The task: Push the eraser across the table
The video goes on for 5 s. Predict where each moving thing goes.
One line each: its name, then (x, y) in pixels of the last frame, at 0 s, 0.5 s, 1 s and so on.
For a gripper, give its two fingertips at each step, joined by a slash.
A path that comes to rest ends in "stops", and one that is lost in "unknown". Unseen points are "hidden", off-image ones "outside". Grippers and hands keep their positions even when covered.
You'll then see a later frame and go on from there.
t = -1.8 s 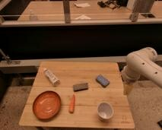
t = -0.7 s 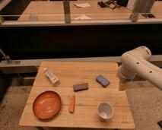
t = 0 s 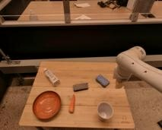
robot's right gripper: (117, 90)/(113, 78) (114, 87)/(111, 80) (109, 85)/(108, 82) (105, 86)/(104, 84) (100, 86)/(100, 84) (97, 87)/(96, 85) (93, 88)/(93, 86) (90, 89)/(89, 88) (86, 91)/(86, 90) (81, 91)/(80, 90) (82, 90)/(81, 89)

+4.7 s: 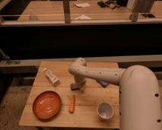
dark gray eraser: (78, 86) (78, 85) (79, 84) (79, 83) (79, 83) stops
robot's right gripper: (81, 91)/(80, 90) (81, 89)/(80, 88) (82, 88)/(81, 87) (83, 87)/(82, 86) (83, 87)/(82, 86) (83, 86)/(82, 85) (83, 86)/(82, 85) stops

